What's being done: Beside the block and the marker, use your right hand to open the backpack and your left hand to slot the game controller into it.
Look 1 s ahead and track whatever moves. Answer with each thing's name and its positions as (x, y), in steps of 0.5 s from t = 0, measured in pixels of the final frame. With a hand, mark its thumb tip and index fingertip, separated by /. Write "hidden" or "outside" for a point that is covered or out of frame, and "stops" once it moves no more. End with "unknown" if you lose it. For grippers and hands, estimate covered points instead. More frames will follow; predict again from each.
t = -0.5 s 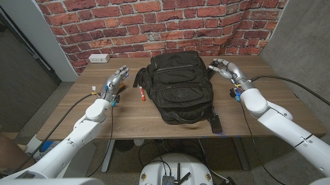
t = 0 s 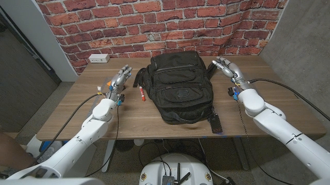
right robot hand: (212, 61)/(217, 59) (217, 60)/(219, 58) (221, 62)/(222, 59)

